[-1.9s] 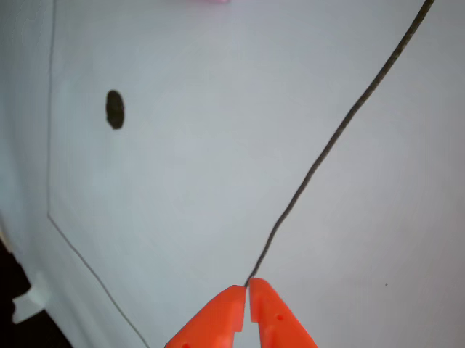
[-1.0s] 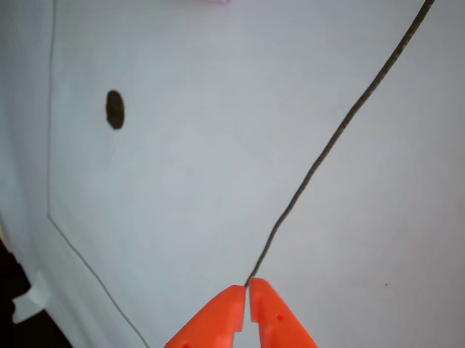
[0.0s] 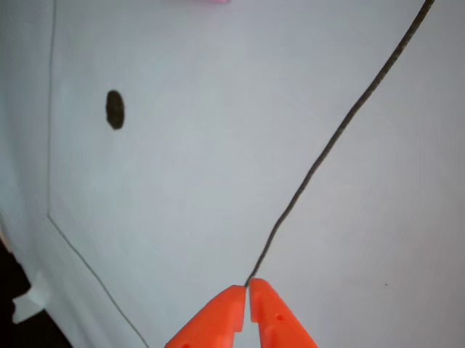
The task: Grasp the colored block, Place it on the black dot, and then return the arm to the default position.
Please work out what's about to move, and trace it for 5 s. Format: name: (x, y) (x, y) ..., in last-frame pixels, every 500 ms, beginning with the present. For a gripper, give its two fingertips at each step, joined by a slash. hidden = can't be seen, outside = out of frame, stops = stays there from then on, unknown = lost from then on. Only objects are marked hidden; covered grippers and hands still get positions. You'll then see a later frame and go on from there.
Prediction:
pink foam block: (218, 1) (218, 1) hidden hidden hidden (132, 124) (169, 151) (205, 178) (227, 212) (248, 240) (190, 224)
orange gripper: (240, 286)/(256, 279) (240, 286)/(256, 279) (240, 286)/(256, 279) (240, 286)/(256, 279) (241, 286)/(256, 279) (241, 286)/(256, 278) (241, 286)/(256, 278) (241, 286)/(256, 278) (241, 286)/(256, 278) (221, 282)/(256, 278) (145, 278)/(256, 278)

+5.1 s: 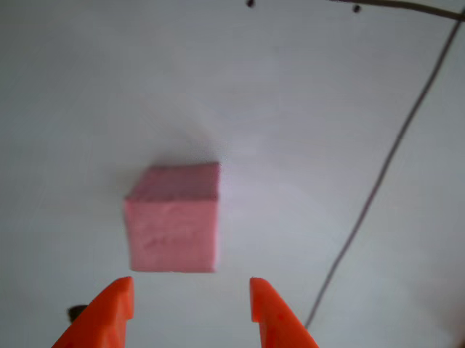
pink foam block: (174, 219) (160, 232) (174, 262) (157, 285) (194, 277) (213, 276) stops
orange gripper: (128, 278)/(256, 278) (58, 290)/(256, 279) (63, 289)/(256, 279) (70, 288)/(256, 280) (134, 280)/(258, 280) (157, 280)/(259, 280) (161, 280)/(259, 280) stops

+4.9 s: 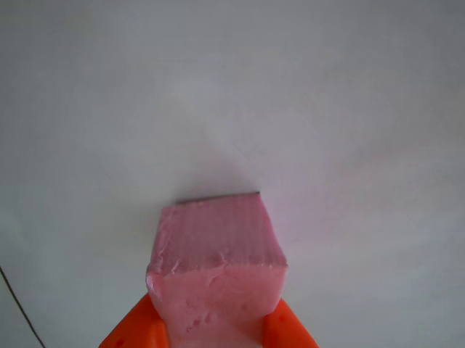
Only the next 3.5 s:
pink foam block: (216, 276) (216, 276) (193, 246) (184, 215) (183, 183) (183, 151) (140, 157) (98, 162)
orange gripper: (162, 280)/(259, 280) (162, 280)/(259, 280) (89, 287)/(256, 278) (102, 289)/(255, 278) (171, 287)/(255, 279) (240, 286)/(255, 279) stops

